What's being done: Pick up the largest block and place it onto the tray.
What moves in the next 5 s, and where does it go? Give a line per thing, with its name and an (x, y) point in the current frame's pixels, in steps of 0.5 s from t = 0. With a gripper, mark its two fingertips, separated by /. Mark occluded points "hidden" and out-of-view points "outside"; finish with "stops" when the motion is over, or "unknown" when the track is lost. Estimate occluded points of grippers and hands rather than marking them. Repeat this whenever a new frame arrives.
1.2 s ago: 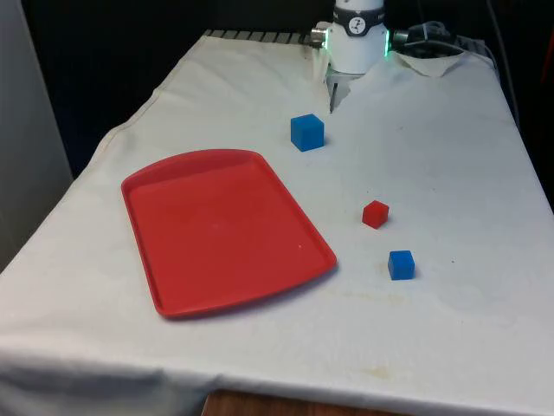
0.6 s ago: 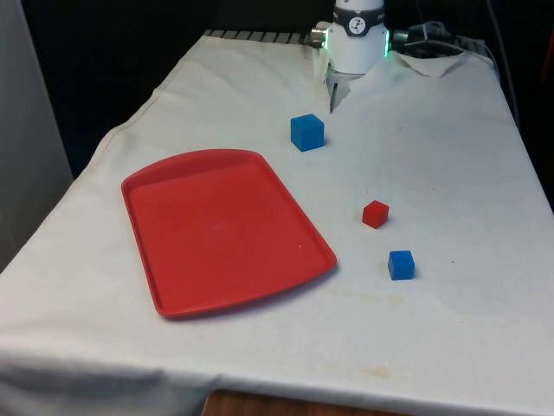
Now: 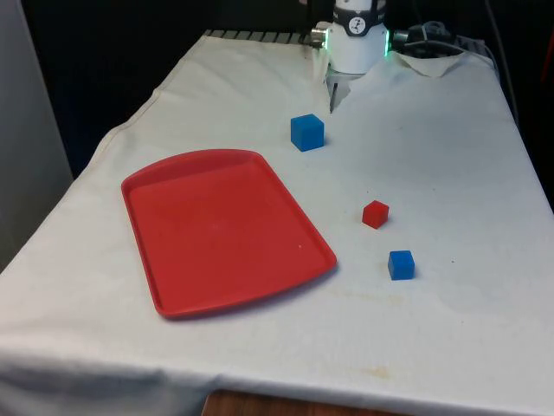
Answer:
large blue block: (307, 133) (307, 133) (307, 133) (307, 133) (308, 133) (309, 133) (310, 133) (309, 123) (308, 107) (304, 91) (299, 76)
black two-finger gripper: (309, 12)/(373, 15) (298, 41)/(358, 43) (293, 70)/(349, 73) (287, 94)/(340, 96) (284, 114)/(332, 115) (289, 124)/(328, 124) (294, 133)/(325, 133) (293, 122)/(324, 122) (292, 107)/(324, 107) (286, 91)/(321, 91) (280, 76)/(318, 76)

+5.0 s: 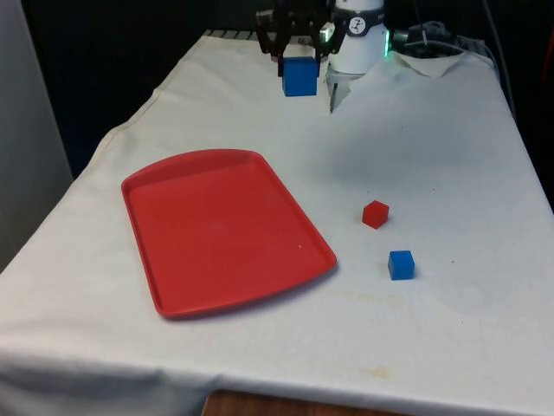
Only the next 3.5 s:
large blue block: (299, 76) (283, 83) (267, 91) (249, 119) (229, 160) (225, 193) (223, 213) (222, 216)
black two-finger gripper: (280, 76)/(318, 76) (263, 83)/(302, 84) (247, 90)/(287, 92) (228, 118)/(268, 120) (209, 159)/(248, 162) (206, 191)/(244, 193) (193, 200)/(246, 202) (185, 189)/(247, 191)

